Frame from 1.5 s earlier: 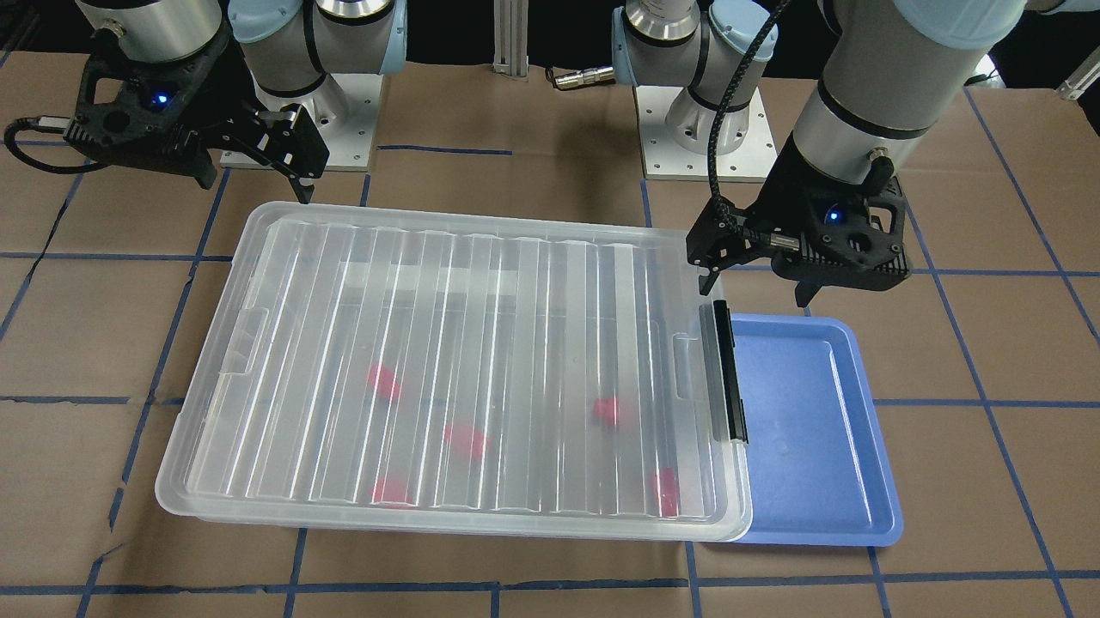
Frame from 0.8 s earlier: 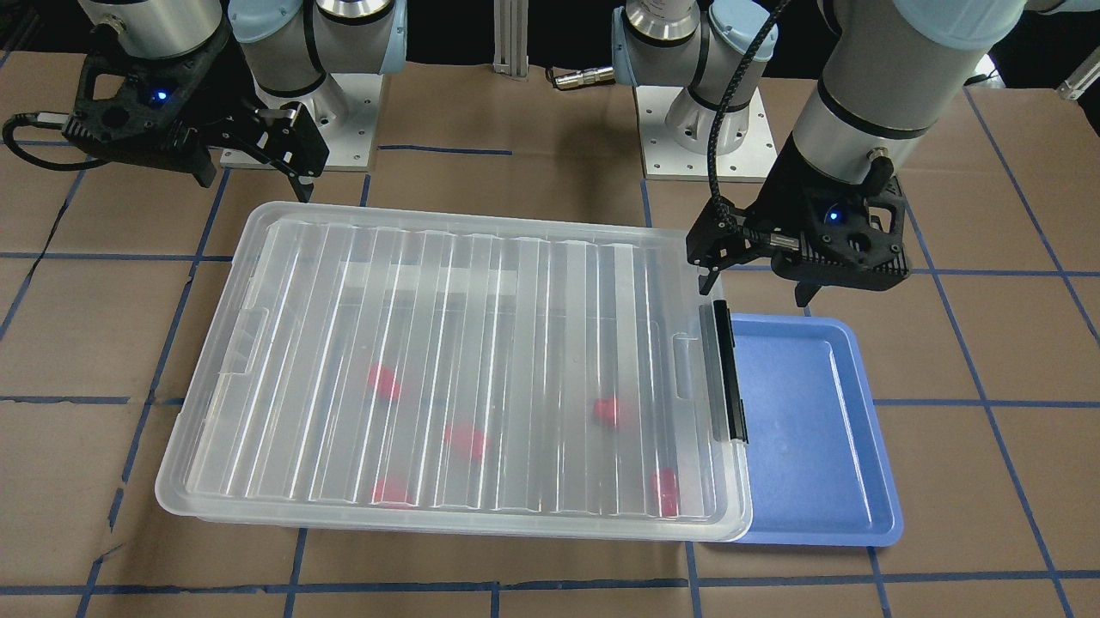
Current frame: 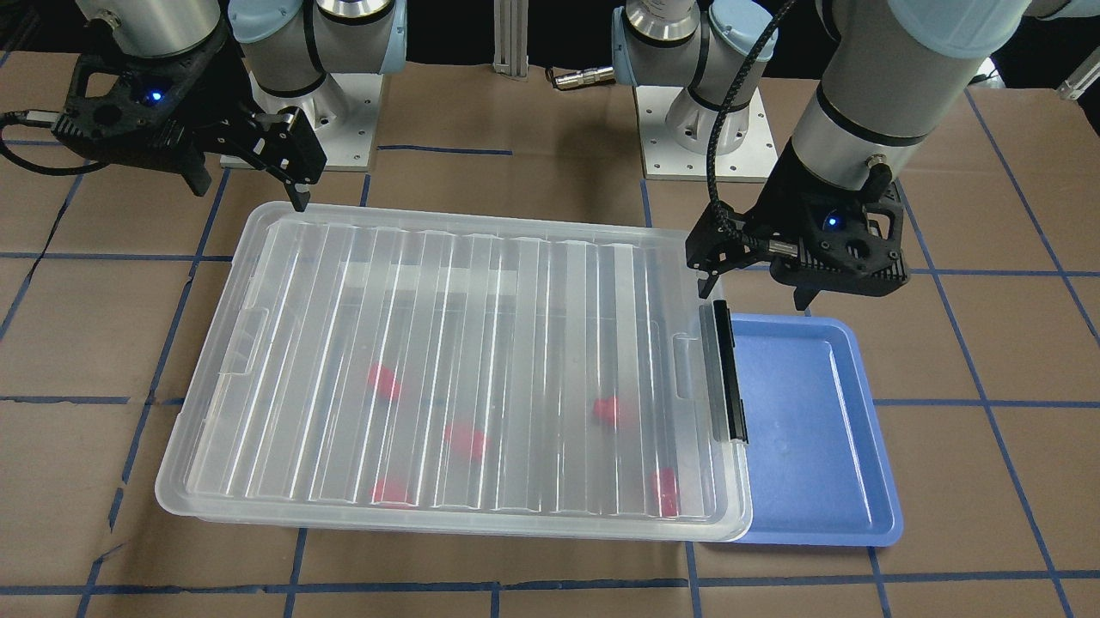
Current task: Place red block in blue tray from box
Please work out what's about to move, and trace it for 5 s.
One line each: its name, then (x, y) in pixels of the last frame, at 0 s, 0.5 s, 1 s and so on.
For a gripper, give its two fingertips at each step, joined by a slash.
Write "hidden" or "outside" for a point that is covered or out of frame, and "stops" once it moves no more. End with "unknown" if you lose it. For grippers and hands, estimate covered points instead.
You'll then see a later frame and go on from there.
clear ribbed plastic lid: (466, 364) (466, 364) (466, 364) (466, 364) (454, 363) (442, 361) (426, 360) (397, 358) (368, 357) (339, 355) (314, 352)
robot's left gripper: (793, 302)/(706, 291) (793, 305)/(706, 294) (793, 308)/(706, 298) (794, 309)/(706, 298) (793, 309)/(706, 299) (794, 309)/(706, 298) (794, 307)/(707, 297) (793, 309)/(706, 297) (782, 318)/(698, 289) (752, 333)/(692, 278) (714, 359)/(689, 293)
robot's right gripper: (300, 207)/(209, 193) (282, 227)/(193, 212) (213, 272)/(133, 256) (231, 296)/(158, 282) (242, 300)/(169, 289) (232, 309)/(156, 305) (197, 310)/(119, 306) (163, 307)/(84, 302) (142, 304)/(63, 297) (120, 301)/(42, 292) (97, 296)/(19, 287)

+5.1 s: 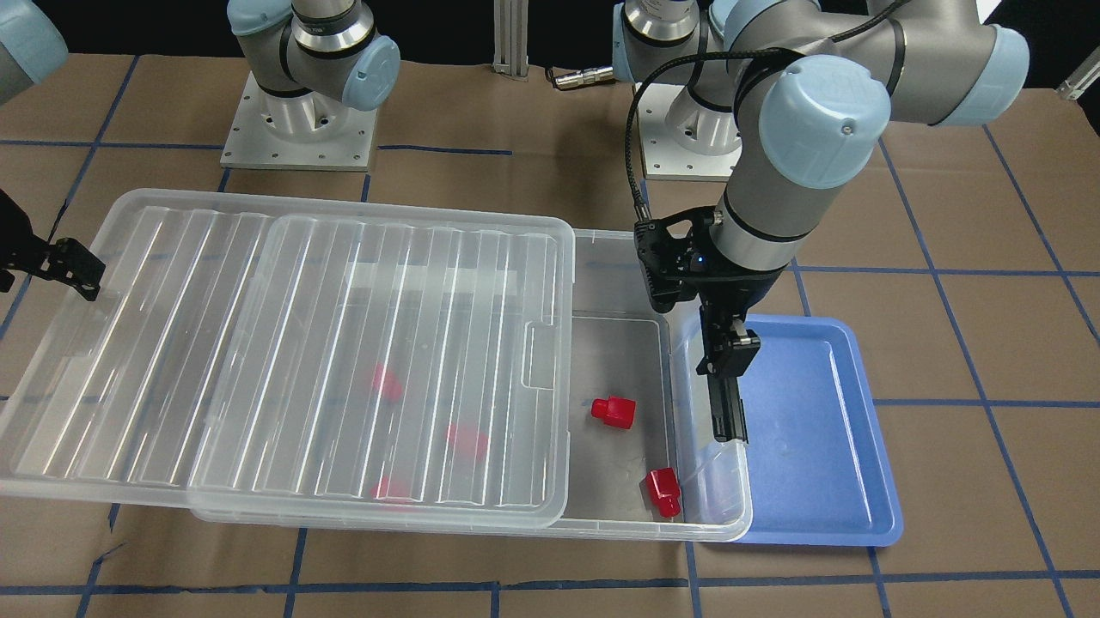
clear ribbed plastic lid: (309, 352) (285, 349) (260, 347) (255, 347) stops
red block: (614, 412) (614, 412) (614, 412) (614, 412) (623, 403) (657, 371) (691, 339) (748, 336) (823, 356) (814, 394) (796, 428)
robot's left gripper: (703, 368)/(682, 303) (648, 405)/(643, 343) (629, 426)/(628, 371) (620, 436)/(622, 382) (619, 422)/(620, 398) (632, 395)/(633, 373) (673, 355)/(670, 331) (785, 342)/(775, 319) (843, 367)/(833, 344) (812, 426)/(804, 404) (805, 447)/(793, 411)
robot's right gripper: (91, 294)/(13, 286) (61, 286)/outside (48, 283)/outside (37, 290)/outside (20, 291)/outside (60, 258)/outside (183, 204)/(94, 190) (325, 183)/(239, 169) (329, 195)/(242, 181) (235, 215)/(148, 199) (71, 240)/outside

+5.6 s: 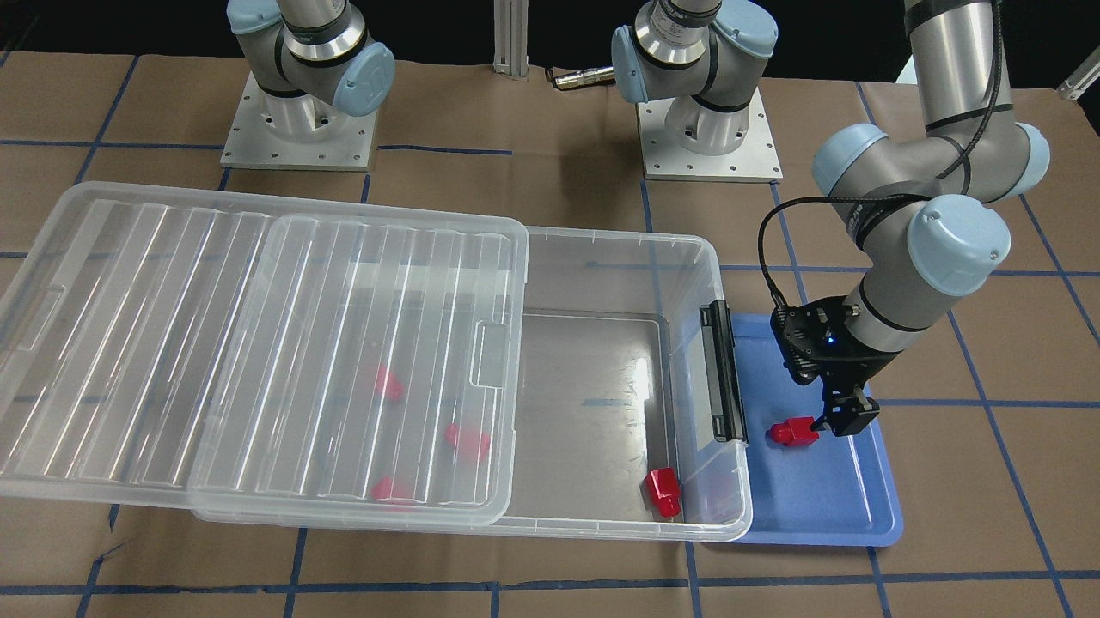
clear ribbed plastic lid: (251, 347) (251, 347) (251, 347) (251, 347) (267, 348) (284, 349) (303, 351) (326, 353) (350, 356) (373, 358) (396, 358)
robot's left gripper: (816, 425)/(791, 366) (798, 367)/(764, 304) (778, 319)/(731, 251) (810, 295)/(736, 245) (826, 266)/(738, 244) (832, 243)/(743, 229) (837, 235)/(747, 223) (837, 233)/(747, 227) (831, 235)/(743, 233) (801, 238)/(717, 232) (796, 236)/(713, 231)
robot's right gripper: outside outside outside outside (4, 292)/outside (40, 282)/outside (66, 285)/outside (88, 289)/(14, 284) (107, 293)/(33, 289) (131, 294)/(60, 291) (160, 295)/(89, 292)

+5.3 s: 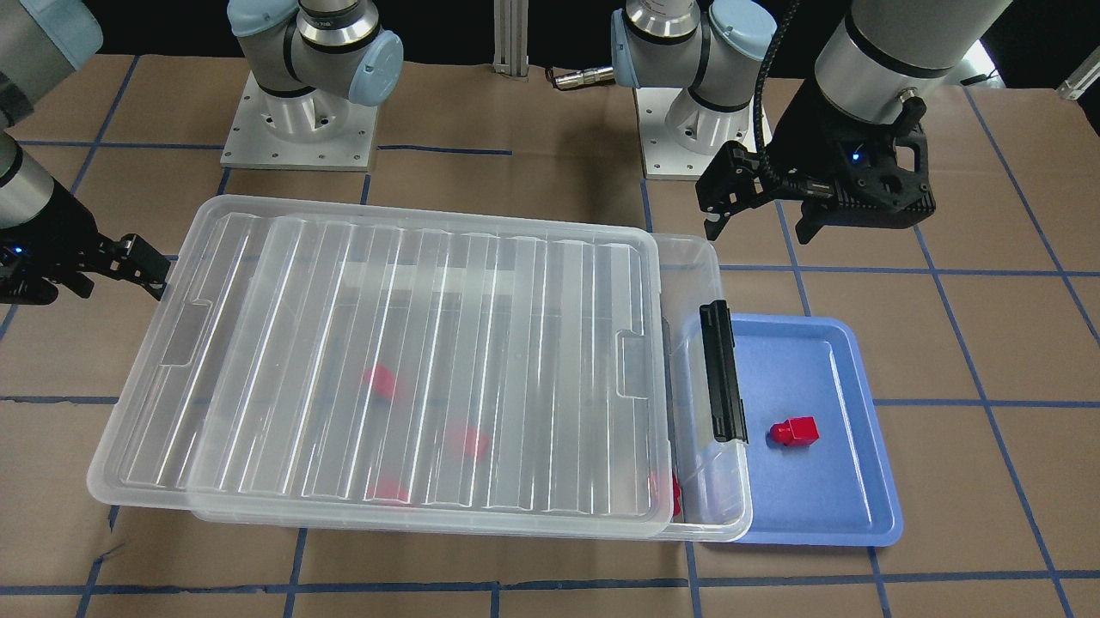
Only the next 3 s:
clear ribbed plastic lid: (407, 359) (429, 360) (450, 361) (466, 362) stops
robot's right gripper: (168, 295)/(98, 292) (200, 298)/(131, 297) (219, 300)/(149, 299) (185, 281)/(104, 279) (250, 242)/(159, 239) (288, 220)/(195, 218) (311, 209)/(218, 209)

